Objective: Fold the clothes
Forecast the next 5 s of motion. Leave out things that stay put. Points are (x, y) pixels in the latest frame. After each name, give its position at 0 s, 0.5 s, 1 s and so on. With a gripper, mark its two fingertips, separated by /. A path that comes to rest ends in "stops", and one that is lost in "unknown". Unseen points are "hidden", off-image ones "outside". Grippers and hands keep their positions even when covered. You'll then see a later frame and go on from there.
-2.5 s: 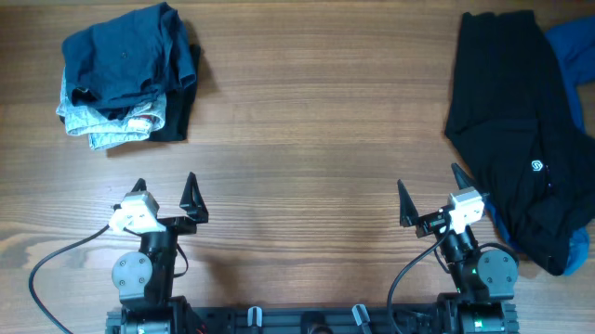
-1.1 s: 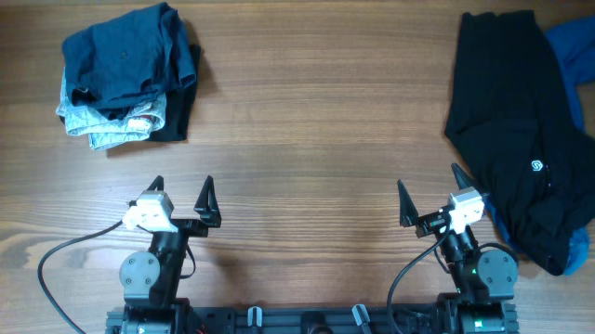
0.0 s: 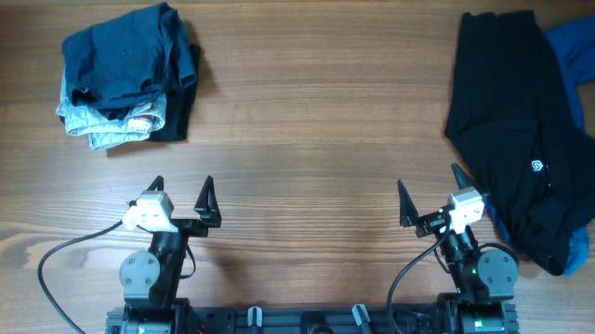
black shirt: (521, 137) (521, 137) (521, 137) (521, 137) (521, 137) (521, 137) (521, 137) (521, 137) (517, 128) (494, 115) (447, 118)
robot's left gripper: (161, 177)/(208, 178) (161, 177)/(208, 178) (161, 172)/(207, 173) (175, 51)/(222, 52) outside/(303, 5) (285, 31)/(321, 48) (332, 69)/(370, 92) (330, 71)/(368, 94) (316, 63)/(355, 84) (242, 35)/(290, 47) (176, 47)/(225, 43)
robot's right gripper: (401, 182)/(451, 165) (401, 182)/(451, 165) (407, 172)/(459, 155) (401, 80)/(453, 53) (379, 99)/(417, 83) (528, 114)/(556, 155) (521, 118)/(548, 153) (509, 136)/(534, 158) (525, 118)/(525, 118) (467, 66)/(468, 66) (375, 70)/(376, 70)

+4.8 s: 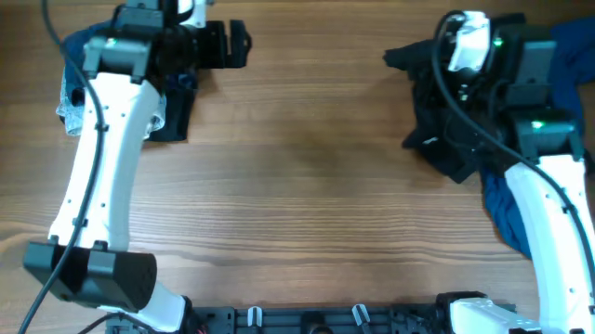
black shirt: (480, 108) (380, 134) (335, 146) (383, 139) (383, 139) (383, 139) (383, 139) (378, 136) (369, 131) (363, 127) (363, 127)
robot's left gripper: (199, 41)/(247, 42) (166, 51)/(215, 46) (155, 55)/(203, 48) (213, 97)/(258, 102) (311, 145)/(343, 169) (337, 163)/(368, 188) (354, 183)/(380, 202) (357, 191)/(357, 192) (270, 99)/(270, 99) (252, 107)/(280, 114) (261, 118)/(282, 131)
robot's right gripper: (407, 66)/(407, 66) (318, 77)/(319, 77) (398, 50)/(398, 49) (448, 27)/(448, 27) (464, 27)/(465, 27) (464, 27)/(464, 27) (464, 27)/(464, 27) (464, 27)/(464, 27) (464, 32)/(464, 32) (463, 39)/(463, 39) (463, 39)/(463, 39)

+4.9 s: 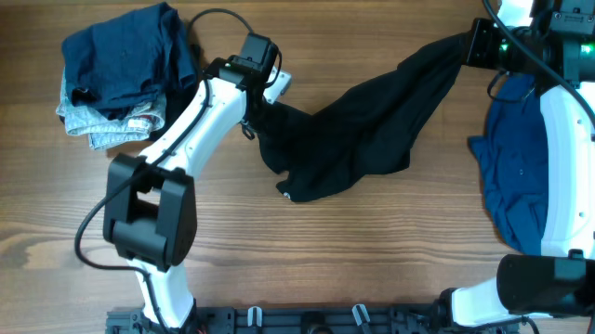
black shirt: (363, 127) (363, 127) (361, 126) (358, 107) (347, 156) (350, 142) (350, 120) (341, 119) stops
robot's left gripper: (255, 118)/(278, 130) (267, 126)/(284, 140) (273, 131)/(273, 131) (223, 52)/(223, 52) (145, 102)/(146, 102) (193, 72)/(193, 72) (223, 27)/(223, 27) (228, 24)/(228, 24) (172, 33)/(216, 32) (179, 93)/(228, 88) (187, 176)/(229, 156)
robot's right gripper: (463, 39)/(463, 39) (463, 39)/(463, 39) (463, 39)/(463, 39) (482, 42)/(483, 42) (571, 102)/(572, 102) (546, 48)/(546, 48) (468, 12)/(468, 12) (414, 3)/(414, 3) outside/(448, 0) (428, 55)/(469, 68) (392, 154)/(434, 163)

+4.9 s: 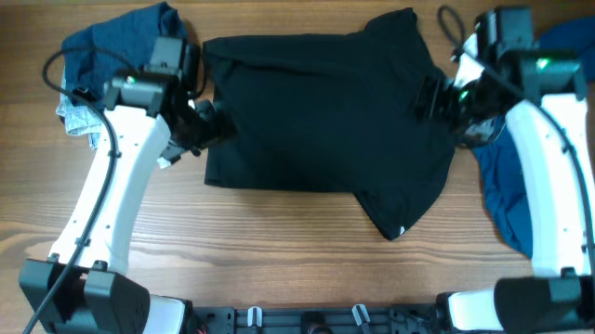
black shirt: (338, 119) (338, 119) (338, 119) (338, 118) (337, 118) (333, 118) (327, 118) (325, 111) stops
robot's left gripper: (181, 154)/(228, 135) (197, 186)/(232, 168) (204, 185)/(231, 172) (214, 180)/(214, 180) (204, 172)/(204, 172) (202, 181)/(202, 181) (180, 192)/(180, 192) (180, 149)/(180, 149) (189, 141)/(189, 140) (192, 127)/(192, 126) (168, 133)/(206, 111)
robot's right gripper: (406, 116)/(450, 129) (387, 199)/(425, 207) (377, 210)/(413, 216) (383, 221)/(413, 227) (385, 234)/(409, 244) (405, 234)/(405, 234) (443, 212)/(443, 213) (451, 141)/(451, 141) (450, 113)/(451, 114) (446, 109)/(447, 109) (432, 91)/(467, 110)

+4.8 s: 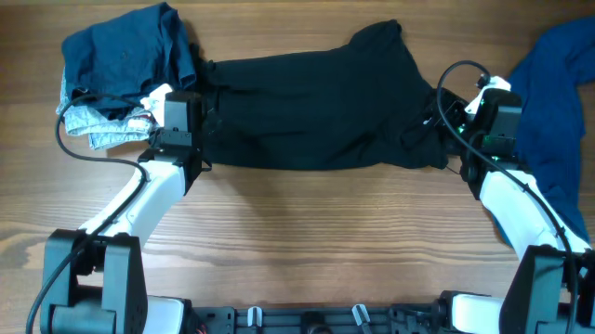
black shirt: (325, 109) (325, 109) (325, 109) (325, 109) (325, 109) (325, 109) (315, 100) (315, 99) (317, 99) stops
robot's left gripper: (170, 134)/(207, 112) (155, 78)/(203, 61) (182, 41)/(228, 34) (205, 56)/(242, 66) (204, 61)/(235, 70) (214, 69)/(214, 69) (195, 25)/(195, 25) (234, 33)/(235, 33) stops
robot's right gripper: (431, 93)/(465, 112) (455, 39)/(503, 52) (418, 34)/(460, 39) (412, 36)/(455, 38) (412, 37)/(455, 38) (412, 35)/(455, 36) (414, 25)/(456, 25) (368, 26)/(401, 25) (367, 18)/(392, 22) (372, 25)/(387, 28) (383, 10)/(383, 10)

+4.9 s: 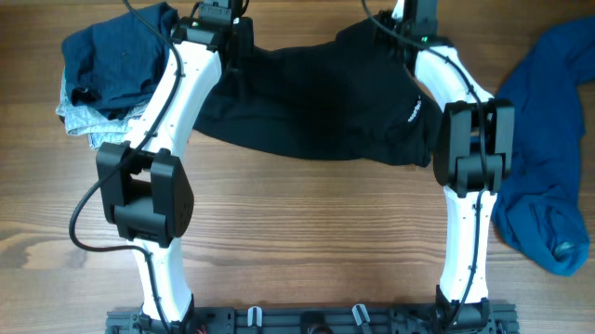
black shirt: (321, 97) (318, 99) (318, 106) (321, 114) (321, 114) (321, 114) (321, 113) (321, 113) (320, 113) (319, 113) (321, 119)
robot's left gripper: (230, 35)/(231, 35) (209, 42)/(209, 42) (190, 63)/(190, 63) (188, 81)/(188, 81) (190, 81)/(190, 81) (191, 81)/(191, 81) (191, 82)/(191, 82) (191, 82)/(191, 82) (181, 65)/(181, 65) (186, 69)/(187, 69) (190, 94)/(190, 94)
robot's right gripper: (380, 17)/(381, 17) (419, 28)/(419, 28) (424, 55)/(424, 55) (432, 74)/(433, 74) (389, 72)/(408, 79) (387, 65)/(405, 72) (385, 74)/(385, 74) (415, 40)/(416, 40) (448, 58)/(449, 58) (453, 77)/(453, 77) (441, 114)/(446, 116)

